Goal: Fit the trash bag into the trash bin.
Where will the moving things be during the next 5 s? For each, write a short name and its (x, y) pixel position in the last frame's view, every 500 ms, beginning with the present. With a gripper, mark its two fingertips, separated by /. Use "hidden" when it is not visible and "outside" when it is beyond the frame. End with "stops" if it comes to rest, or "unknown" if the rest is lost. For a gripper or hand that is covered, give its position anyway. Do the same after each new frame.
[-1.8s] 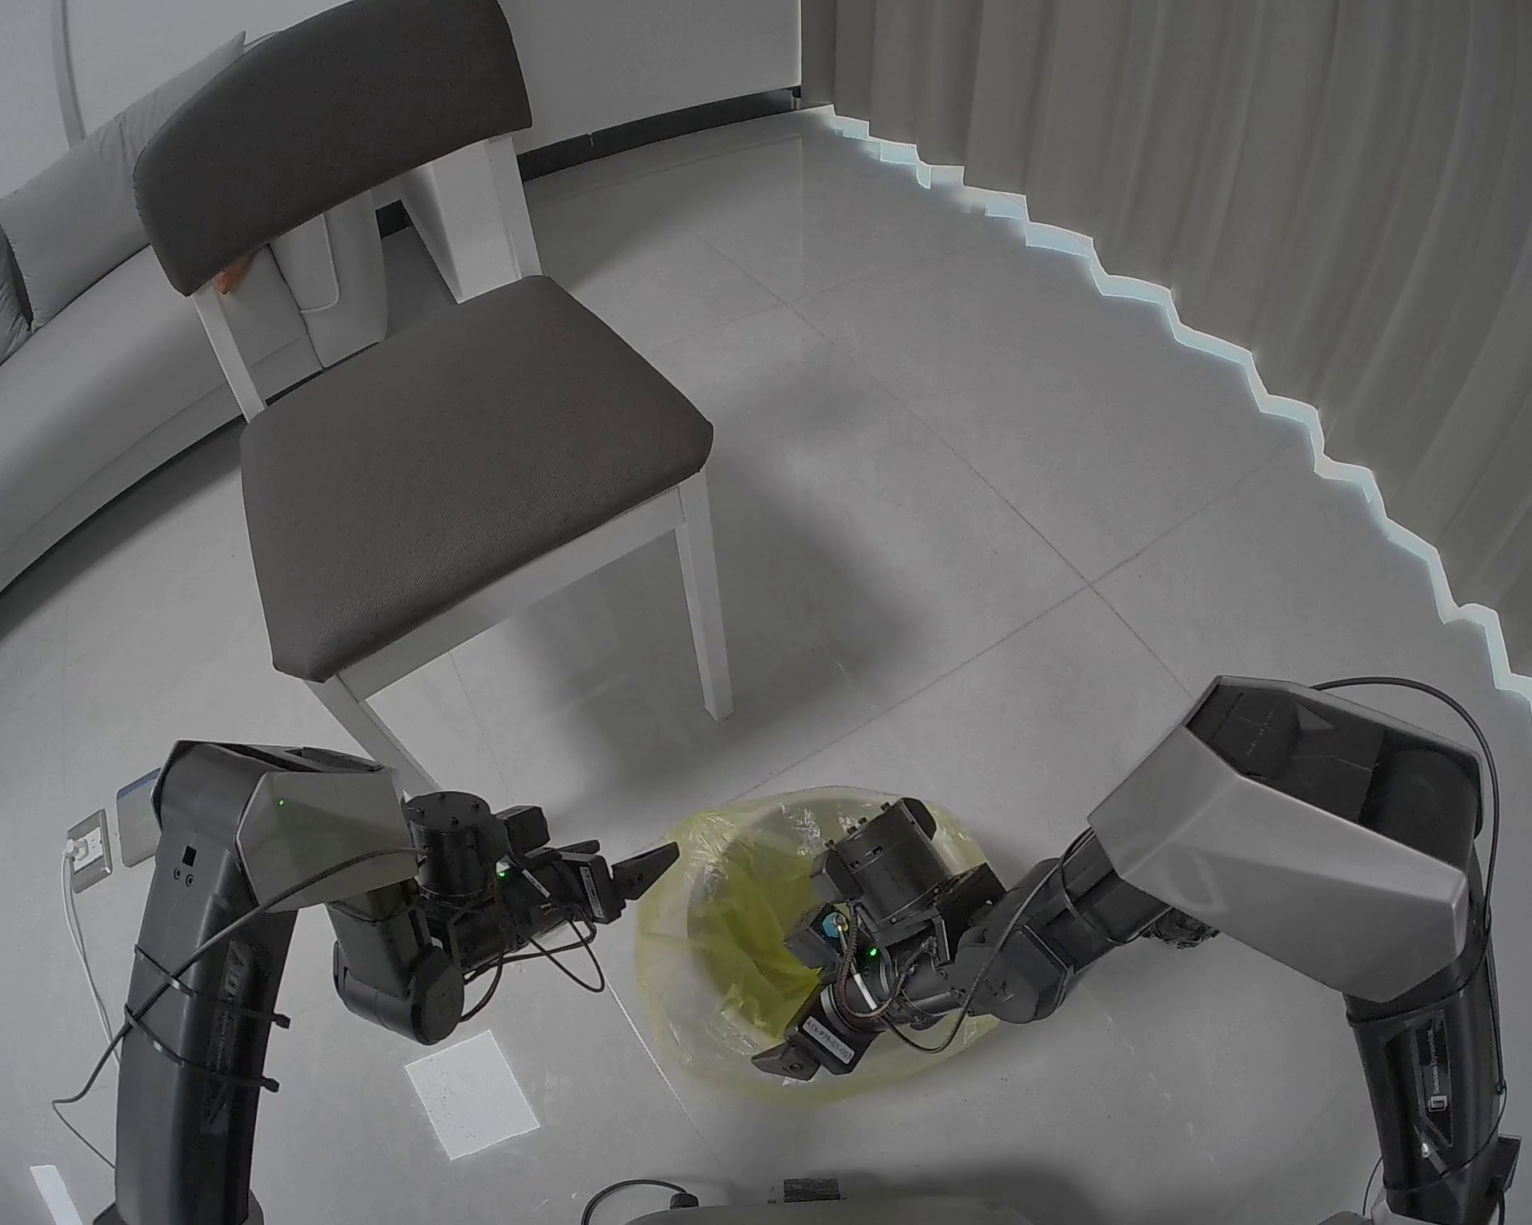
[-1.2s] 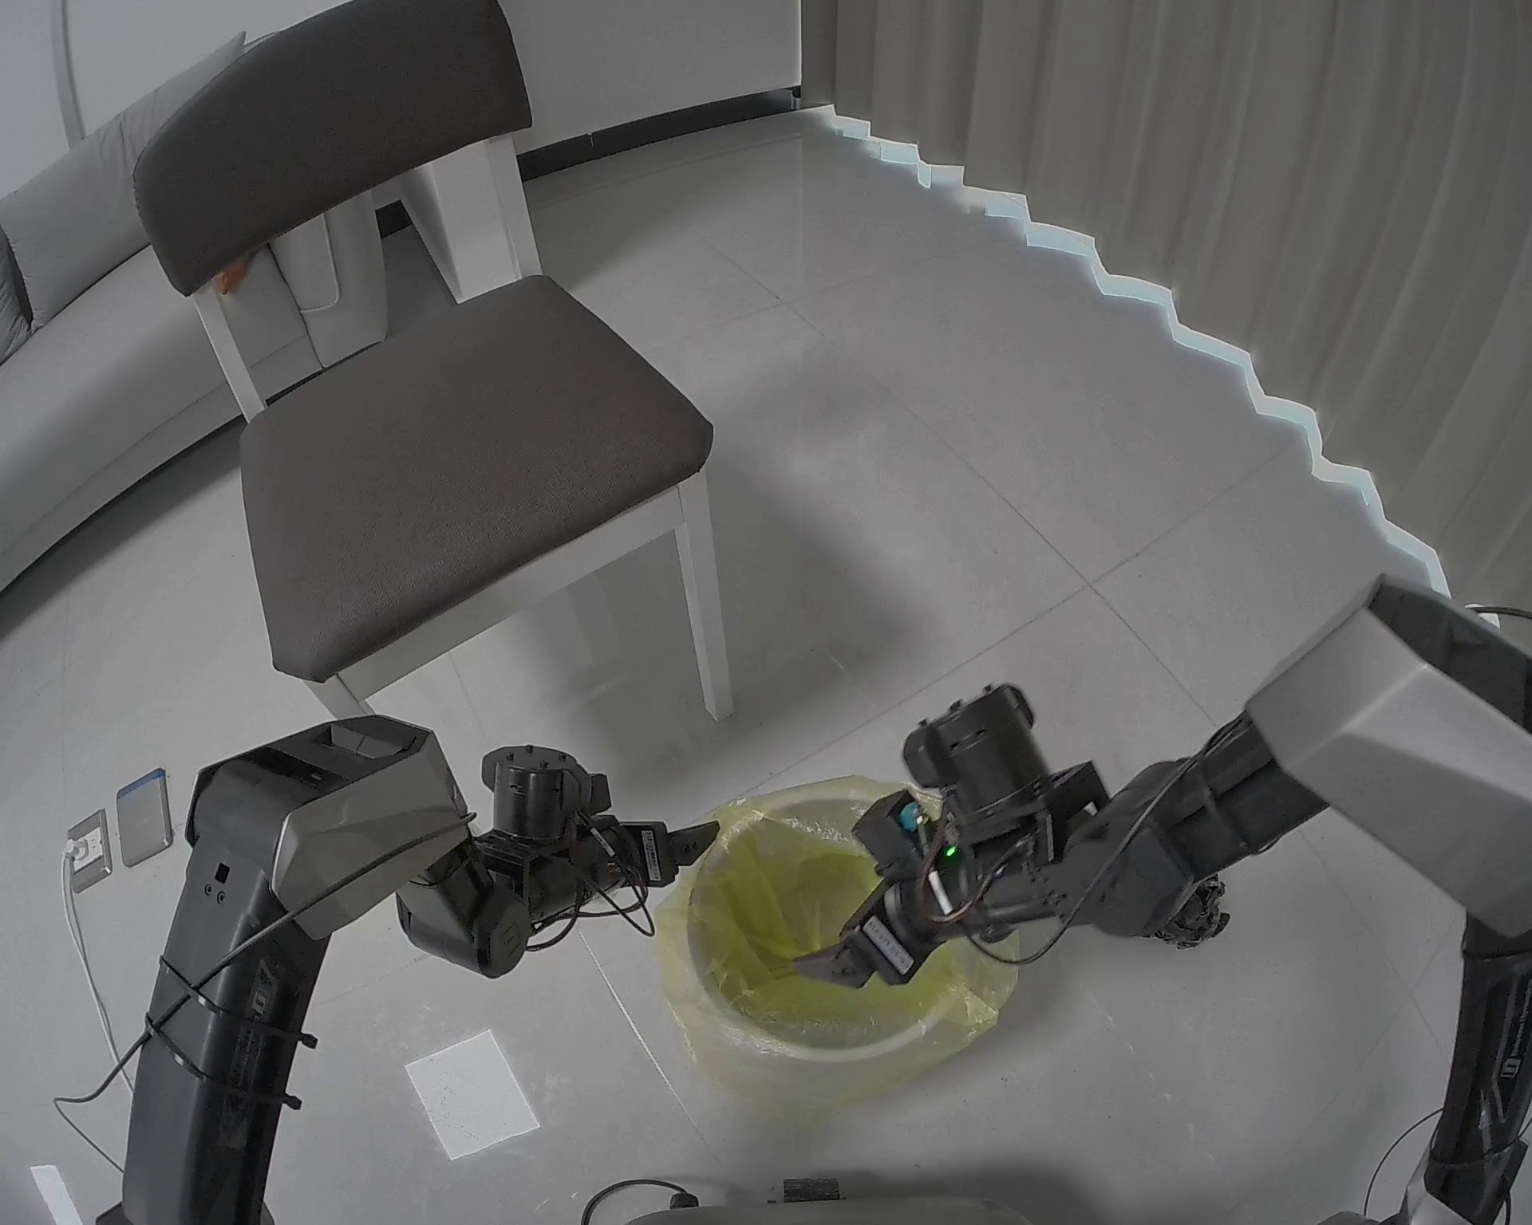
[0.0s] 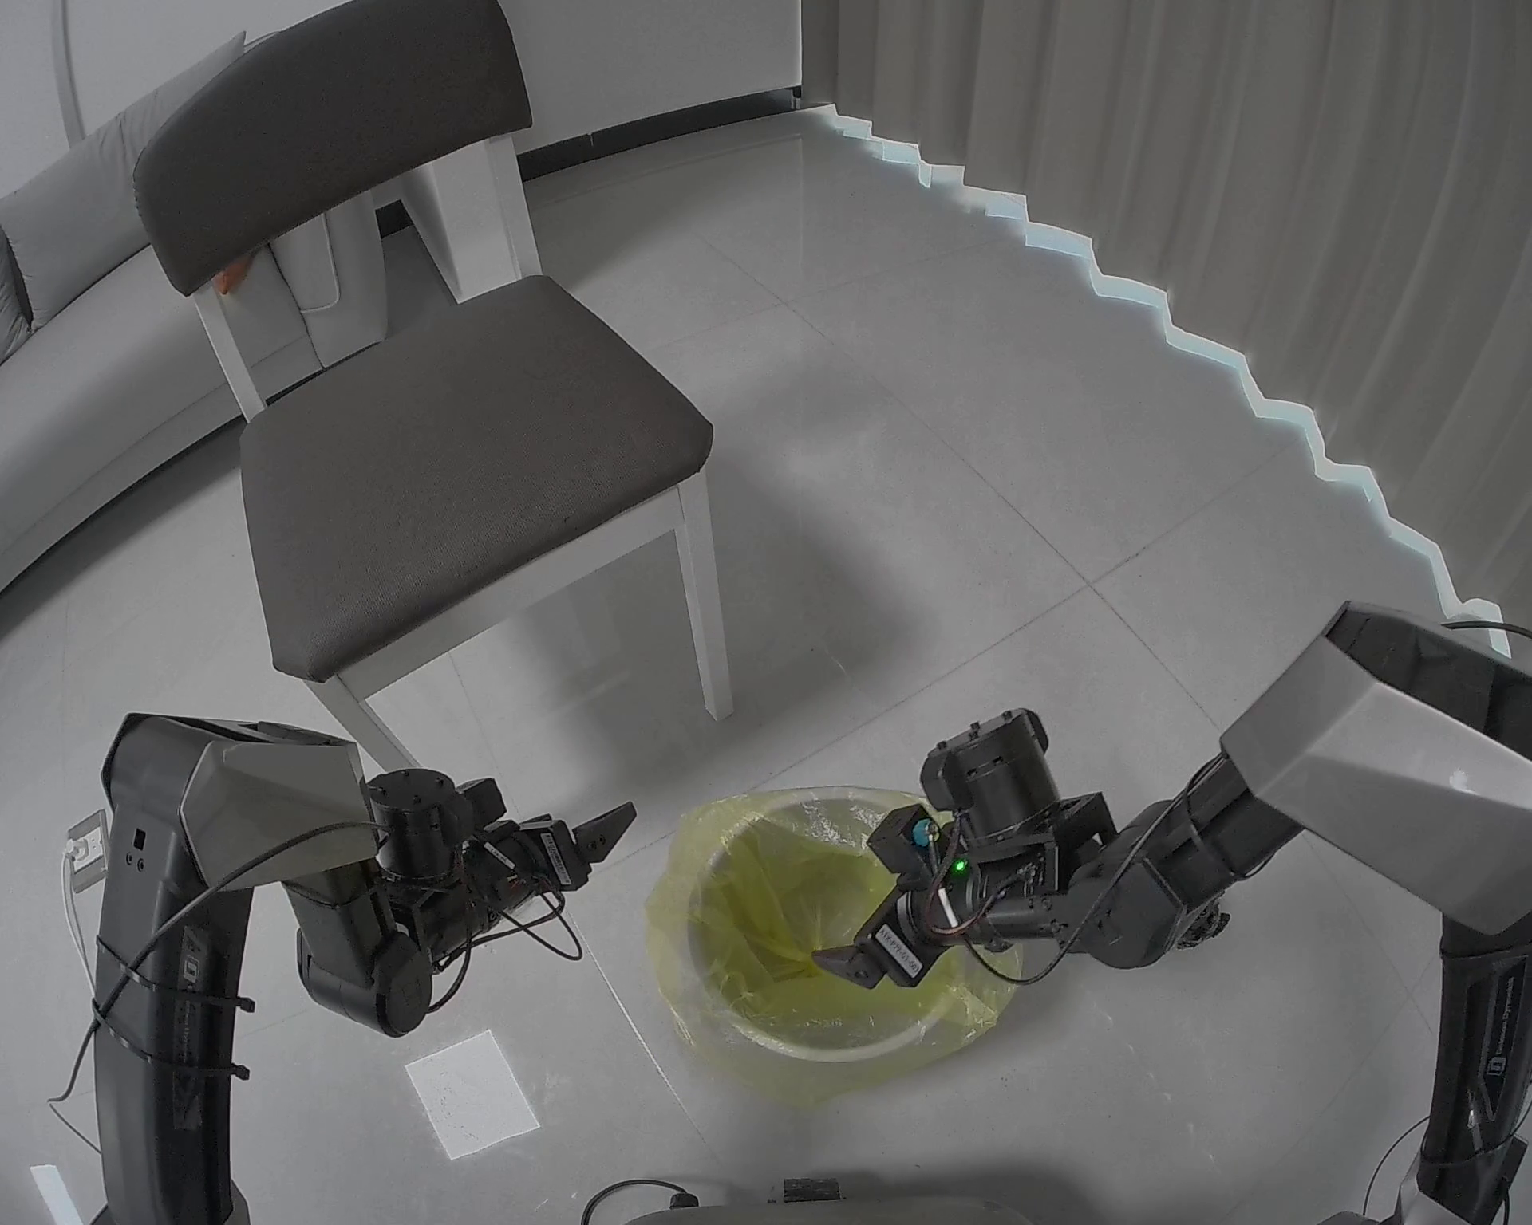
crumpled black plastic trash: (1180, 909) (1180, 909) (1180, 909) (1180, 909) (1180, 909) (1180, 909) (1180, 909) (1187, 882) (1161, 823) (982, 819) (911, 907)
robot's left gripper: (553, 823)/(633, 816) (534, 832)/(614, 825) (534, 839)/(614, 832) (531, 837)/(611, 831) (512, 792)/(596, 790) (495, 774)/(582, 773) (496, 772)/(584, 772) (499, 776)/(588, 776) (486, 778)/(578, 779) (452, 740)/(549, 740) (423, 731)/(520, 729)
robot's right gripper: (820, 949)/(899, 860) (802, 957)/(879, 879) (831, 920)/(911, 845) (963, 848)/(1048, 782) (1171, 866)/(1242, 807) (1167, 891)/(1232, 833) (1193, 870)/(1199, 864) (1213, 851)/(1216, 848) (1224, 742)/(1228, 738) (1021, 717)/(1025, 710) (840, 830)/(844, 823)

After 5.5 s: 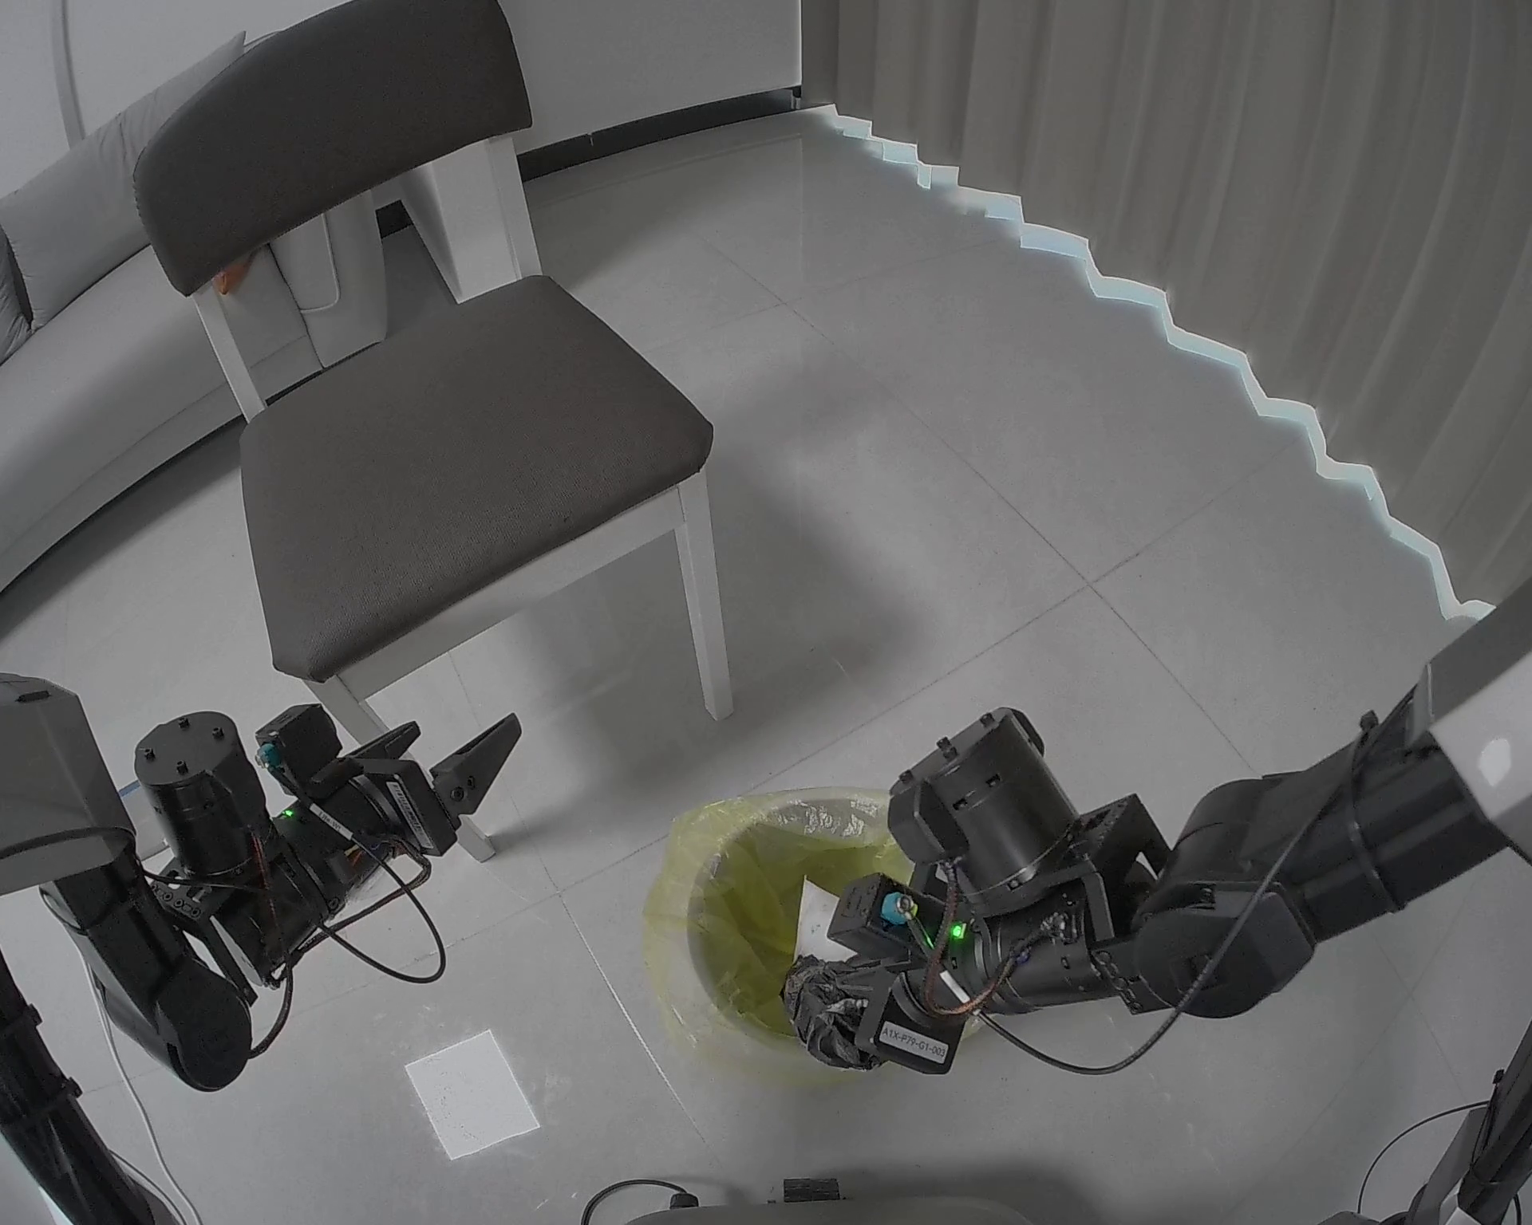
robot's left gripper: (420, 734)/(516, 733) (420, 736)/(517, 736) (418, 739)/(514, 736) (422, 749)/(517, 746) (450, 786)/(549, 787) (342, 708)/(438, 712) (215, 730)/(306, 752) (121, 923)/(207, 991) (96, 1014)/(206, 1095) (75, 1024)/(184, 1081) (75, 1025)/(184, 1082)
robot's right gripper: (845, 976)/(848, 970) (858, 909)/(860, 903) (850, 952)/(853, 947) (831, 964)/(882, 872) (916, 864)/(996, 759) (1250, 683)/(1354, 613) outside outside (1527, 964)/outside (1446, 1027)/(1529, 963) (1454, 1017)/(1530, 971)

